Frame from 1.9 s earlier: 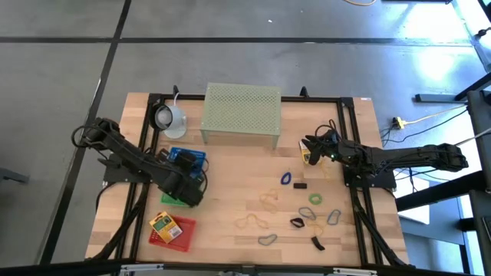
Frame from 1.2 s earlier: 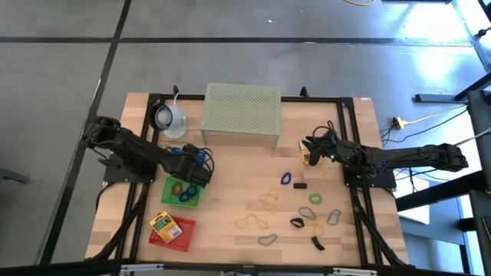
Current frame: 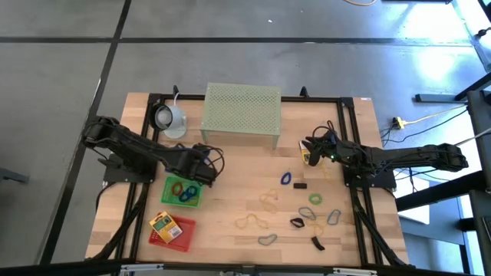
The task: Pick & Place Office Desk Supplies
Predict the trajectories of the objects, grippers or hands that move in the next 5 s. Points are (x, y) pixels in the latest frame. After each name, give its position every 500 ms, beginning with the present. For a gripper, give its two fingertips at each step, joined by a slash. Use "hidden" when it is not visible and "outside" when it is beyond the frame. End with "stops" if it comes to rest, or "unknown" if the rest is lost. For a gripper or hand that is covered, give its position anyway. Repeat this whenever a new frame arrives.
robot's left gripper: (196, 158)/(202, 164) (211, 158)/(217, 164) (242, 166)/(246, 174) (260, 178)/(263, 186) (280, 180)/(282, 188) (285, 178)/(286, 185) (277, 185)/(277, 185) (269, 196)/(269, 197) (248, 190)/(249, 191) (254, 195)/(254, 196) (251, 204)/(252, 206)
robot's right gripper: (302, 141)/(306, 138) (298, 156)/(299, 151) stops

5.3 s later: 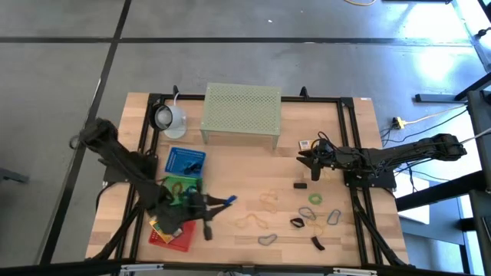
blue hair tie: (230, 200) (199, 196) (189, 197) (184, 198) hidden hidden hidden hidden hidden hidden hidden
small black rectangular clip: (300, 186) (300, 186) (300, 186) (300, 186) (300, 186) (300, 186) (300, 186) (300, 186) (300, 186) (298, 186) (285, 187)
robot's left gripper: (231, 202)/(231, 204) (192, 194)/(192, 195) (181, 195)/(182, 196) (181, 195)/(183, 196) (183, 188)/(188, 193) (206, 178)/(210, 183) (228, 188)/(230, 195) stops
robot's right gripper: (297, 158)/(298, 153) (297, 158)/(299, 153) (297, 158)/(299, 153) (297, 154)/(300, 149) (297, 155)/(300, 150) (296, 166)/(297, 160) (291, 186)/(292, 179) (301, 188)/(302, 180) (301, 190)/(303, 178) (301, 186)/(302, 184) (273, 168)/(273, 167)

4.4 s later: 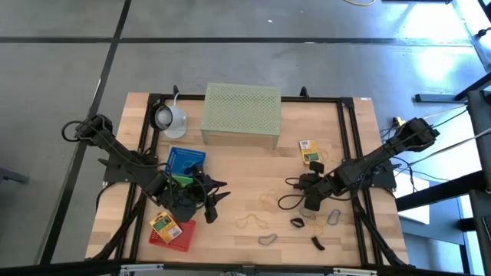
small black rectangular clip: (300, 186) (288, 187) (276, 188) (266, 190) (267, 192) (268, 192) (268, 192) (268, 192) (263, 188) (253, 181) hidden
robot's left gripper: (228, 185)/(231, 192) (228, 187)/(230, 194) (235, 186)/(238, 196) (256, 184)/(259, 196) (265, 187)/(266, 200) (265, 190)/(266, 197) (265, 194)/(265, 194) (267, 194)/(267, 195) (267, 194)/(267, 194) (254, 181)/(254, 181) (205, 160)/(206, 160)
robot's right gripper: (301, 188)/(302, 183) (280, 172)/(280, 171) (259, 186)/(259, 186) (263, 194)/(263, 194) (263, 195)/(263, 194) (263, 195)/(263, 194) (263, 195)/(263, 194) (264, 195)/(264, 194) (264, 193)/(262, 187) (278, 195)/(275, 182) (279, 192)/(277, 179)

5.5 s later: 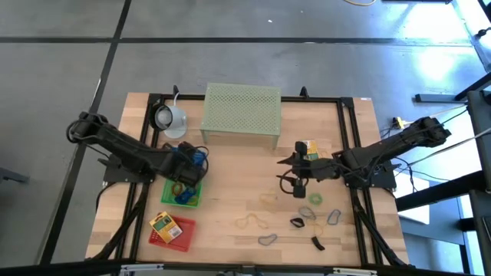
green hair tie: (315, 199) (315, 199) (315, 199) (315, 199) hidden hidden hidden hidden (283, 179) (276, 206) (271, 214)
robot's left gripper: (190, 158)/(190, 158) (189, 161)/(190, 162) (188, 163)/(193, 167) (205, 162)/(209, 167) (234, 177)/(237, 184) (234, 189)/(237, 196) (234, 193)/(236, 199) (234, 192)/(236, 199) (236, 178)/(239, 185) (248, 187)/(249, 196) (265, 198)/(263, 211)
robot's right gripper: (276, 176)/(277, 163) (277, 176)/(278, 164) (277, 176)/(278, 164) (277, 184)/(277, 172) (292, 192)/(294, 182) (306, 201)/(311, 193) (310, 205)/(315, 198) (310, 201)/(311, 200) (286, 177)/(286, 177) (275, 214)/(274, 212) (271, 220)/(270, 219)

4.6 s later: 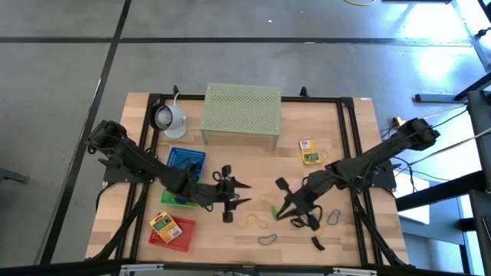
green hair tie: (275, 213) (270, 214) (267, 213) (266, 211) (265, 209) (265, 206) (266, 205) (262, 197) hidden hidden hidden
robot's left gripper: (252, 188)/(252, 199) (266, 202)/(264, 214) (267, 208)/(263, 219) (267, 207)/(263, 218) (268, 200)/(267, 205) (266, 204)/(266, 204) (264, 201)/(264, 201) (262, 194)/(262, 195) (221, 183)/(221, 183) (188, 192)/(188, 193) (184, 189)/(187, 192)
robot's right gripper: (275, 219)/(275, 218) (271, 221)/(270, 220) (269, 219)/(268, 218) (267, 217)/(266, 216) (266, 215)/(265, 214) (264, 211)/(261, 206) (269, 215)/(264, 204) (272, 201)/(269, 192) (272, 197)/(270, 188) stops

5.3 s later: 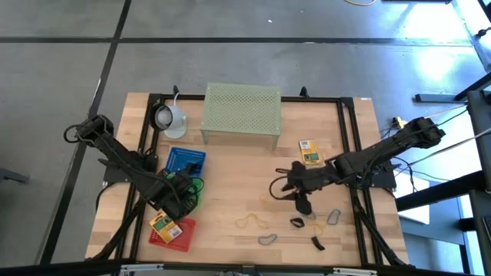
gray hair tie: (307, 213) hidden hidden hidden hidden (280, 188) (267, 185) (261, 185) (260, 184) (257, 183) (253, 180)
robot's left gripper: (185, 186)/(189, 192) (209, 184)/(213, 190) (224, 188)/(226, 195) (226, 185)/(229, 191) (227, 185)/(230, 192) (234, 178)/(237, 187) (252, 189)/(253, 201) (264, 185)/(265, 197) (266, 180)/(267, 188) (266, 187)/(266, 187) (263, 183)/(263, 183)
robot's right gripper: (282, 199)/(282, 191) (300, 212)/(300, 205) (302, 210)/(301, 202) (301, 208)/(301, 203) (296, 199)/(296, 199) (274, 190)/(274, 190) (263, 180)/(263, 179) (257, 181)/(257, 180) (256, 180)/(256, 180) (258, 173)/(258, 171) (261, 181)/(262, 172)

